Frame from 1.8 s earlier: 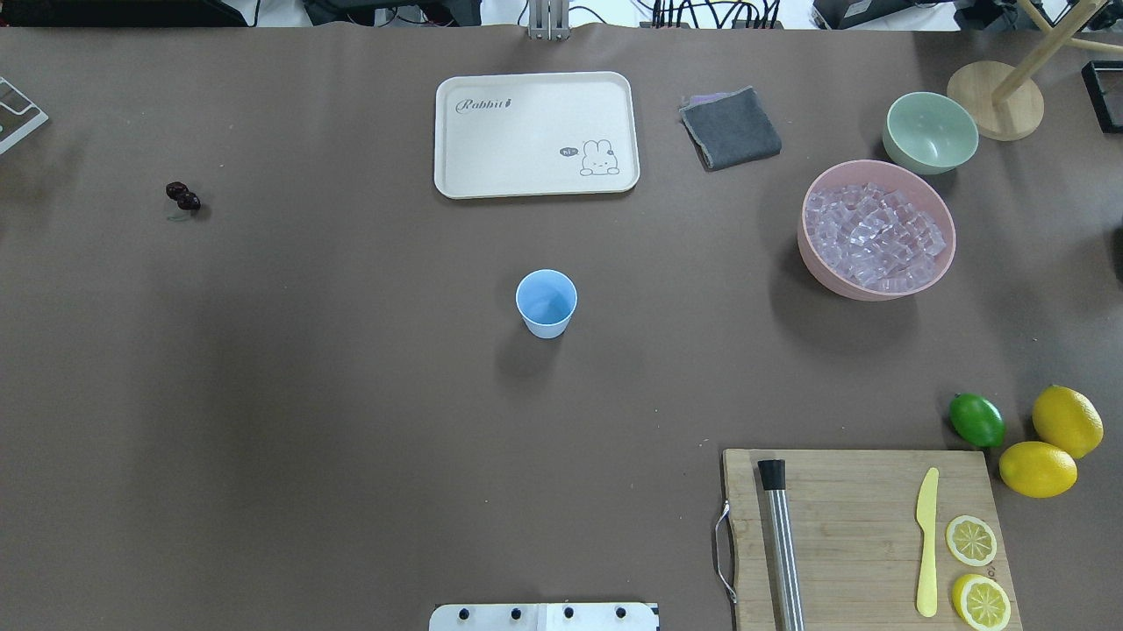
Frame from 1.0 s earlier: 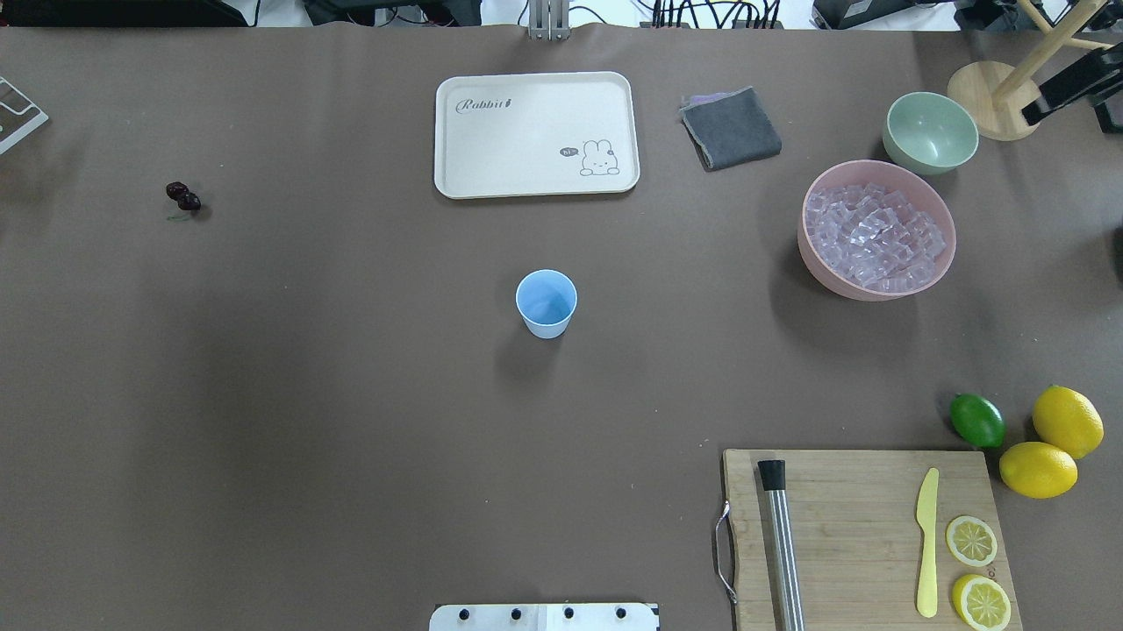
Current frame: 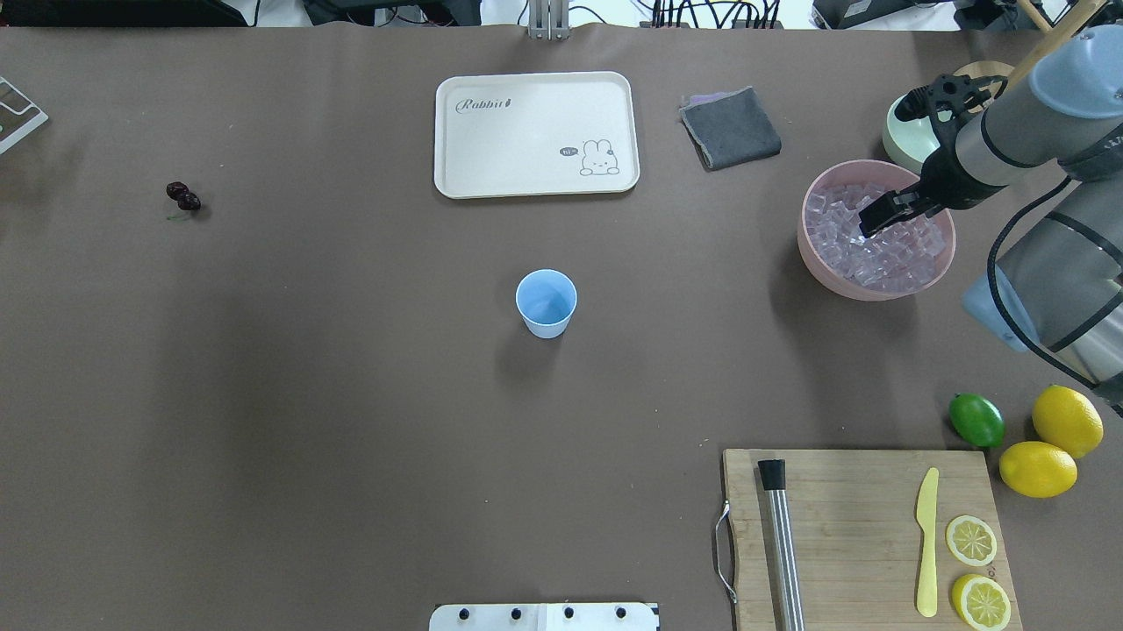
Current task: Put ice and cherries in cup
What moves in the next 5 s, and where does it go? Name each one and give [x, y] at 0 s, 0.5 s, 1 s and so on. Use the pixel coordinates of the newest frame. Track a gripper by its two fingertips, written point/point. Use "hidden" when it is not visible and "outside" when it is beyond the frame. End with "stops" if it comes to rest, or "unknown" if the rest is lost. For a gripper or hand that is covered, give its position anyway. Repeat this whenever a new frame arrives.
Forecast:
clear ice cube: [849, 244] [848, 245] [845, 245] [849, 244] [860, 228] [792, 212] [646, 212] [568, 253] [541, 270] [547, 271] [540, 290]
robot's left gripper: outside outside outside outside outside outside outside outside outside/[1, 98] stops
robot's right gripper: [862, 231]/[919, 213] [836, 246]/[888, 228] [834, 247]/[882, 230] [843, 244]/[864, 237] [849, 233]/[867, 227] [827, 189]/[847, 185] [631, 211]/[654, 209] [526, 271]/[550, 268] [534, 260]/[558, 257] [538, 262]/[561, 259] [525, 278]/[548, 275]

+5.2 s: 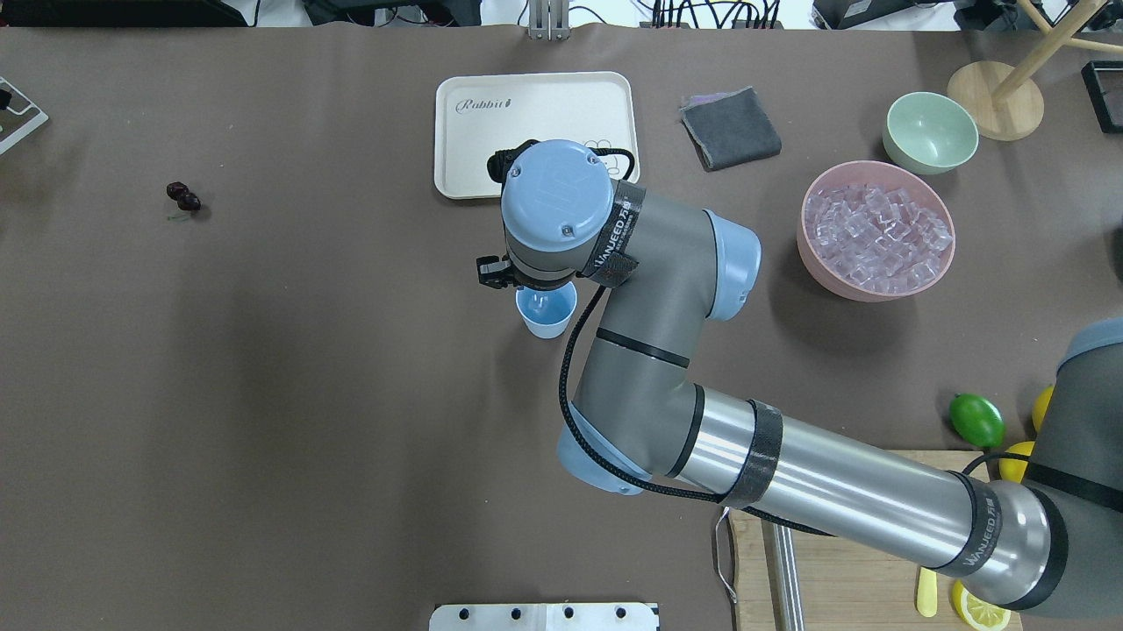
clear ice cube: [858, 273] [858, 273] [858, 273] [858, 273] [858, 273] [858, 273] [857, 278] [830, 262] [799, 242] [768, 222] [625, 255]
robot's left gripper: outside/[3, 100] outside/[3, 100] outside/[7, 98] outside/[25, 104] outside/[26, 106] outside/[26, 106] outside/[27, 103] outside/[27, 105] outside/[27, 104] outside/[29, 103] outside/[41, 104]
robot's right gripper: [522, 281]/[551, 277] [530, 249]/[590, 241] [719, 220]/[777, 203] [813, 218]/[866, 198] [849, 242]/[900, 222] [843, 265]/[893, 244] [850, 280]/[897, 258] [852, 276]/[879, 263] [852, 266]/[880, 253] [781, 222]/[812, 210] [597, 253]/[634, 246]

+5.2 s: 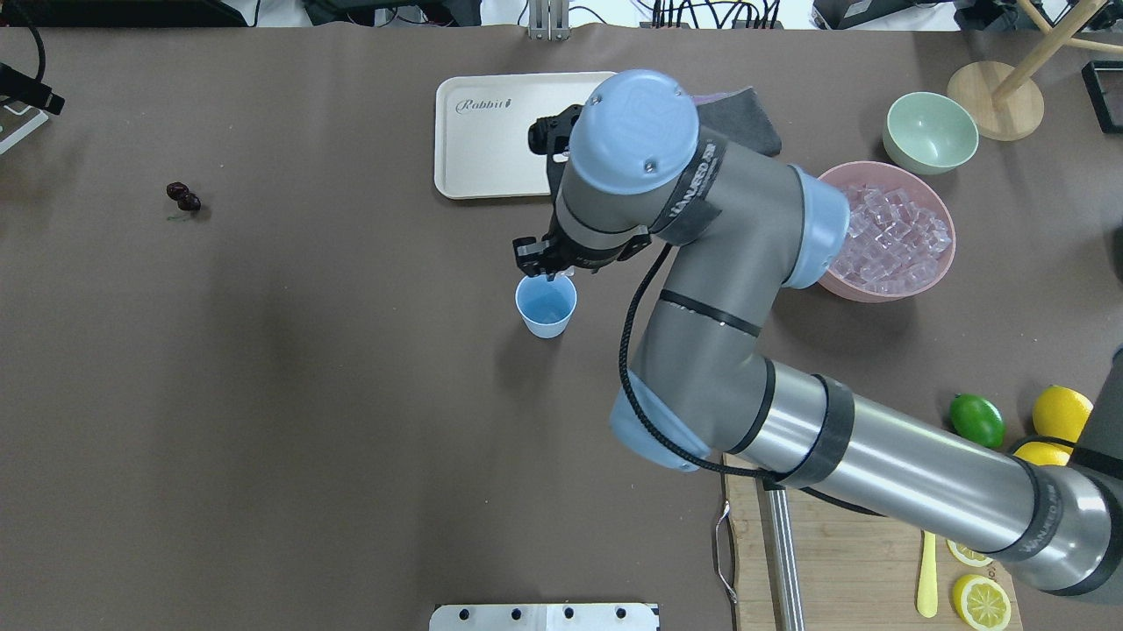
clear ice cube: [558, 273] [541, 305] stops
pair of dark cherries: [182, 196] [182, 196] [182, 196] [182, 196] [182, 196] [182, 196] [182, 196] [182, 196] [182, 194] [182, 193] [227, 161]
robot's left gripper: outside/[57, 105] [19, 85]/[81, 111] [18, 89]/[79, 114] [17, 91]/[79, 116] [32, 87]/[93, 112] [92, 124]/[147, 147] [131, 165]/[183, 187] [151, 181]/[202, 204] [165, 187]/[208, 207] [178, 189]/[196, 197] [186, 152]/[203, 158]
robot's right gripper: [551, 273]/[589, 266] [528, 299]/[565, 291] [534, 299]/[571, 291] [534, 300]/[574, 292] [524, 291]/[589, 278] [681, 180]/[754, 170] [938, 141]/[1004, 121] [1092, 181]/outside outside outside outside

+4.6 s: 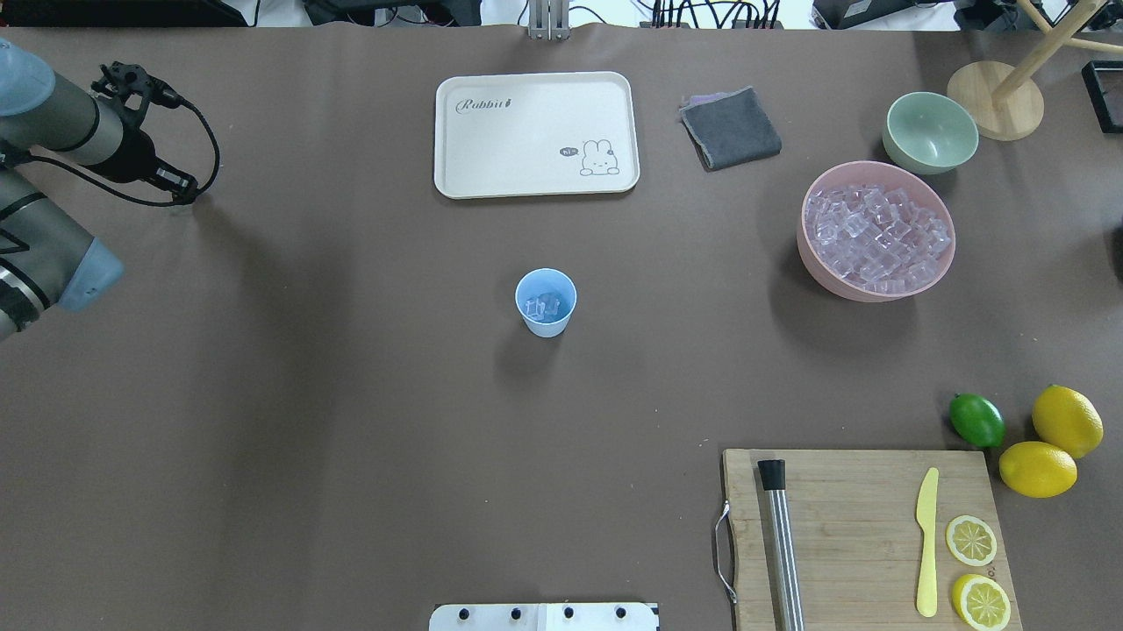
pair of dark cherries: [182, 193] [242, 151] [338, 148] [498, 223] [549, 264] [556, 287] [556, 299] stops
robot's left gripper: [178, 185]/[195, 192] [199, 138]/[216, 143] [341, 137]/[360, 139] [494, 222]/[513, 222] [541, 259]/[560, 259] [542, 272]/[570, 274] [515, 265]/[579, 268] [374, 179]/[439, 176] [59, 89]/[127, 100] outside outside

